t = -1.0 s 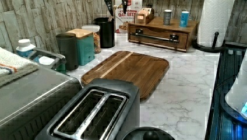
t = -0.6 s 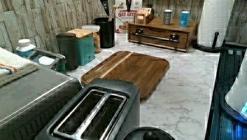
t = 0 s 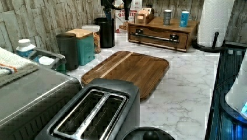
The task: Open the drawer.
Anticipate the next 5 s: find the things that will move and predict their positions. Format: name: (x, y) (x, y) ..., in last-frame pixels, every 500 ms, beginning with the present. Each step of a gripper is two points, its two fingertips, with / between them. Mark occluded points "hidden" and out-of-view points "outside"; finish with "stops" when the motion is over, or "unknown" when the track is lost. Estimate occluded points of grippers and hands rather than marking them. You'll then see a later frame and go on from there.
wooden drawer with metal handle: (162, 33) (162, 33) (162, 33) (162, 33) (162, 33) (162, 33) (162, 33) (162, 33) (162, 33) (156, 37) (150, 43)
black robot gripper: (110, 22)/(127, 20) (126, 26)/(139, 22) (141, 27)/(150, 22) (145, 28)/(152, 22) (146, 39)/(153, 32) (145, 45)/(152, 38) (145, 46)/(152, 39) (144, 47)/(151, 40) (143, 47)/(151, 40) (134, 53)/(144, 45) (126, 61)/(137, 52)

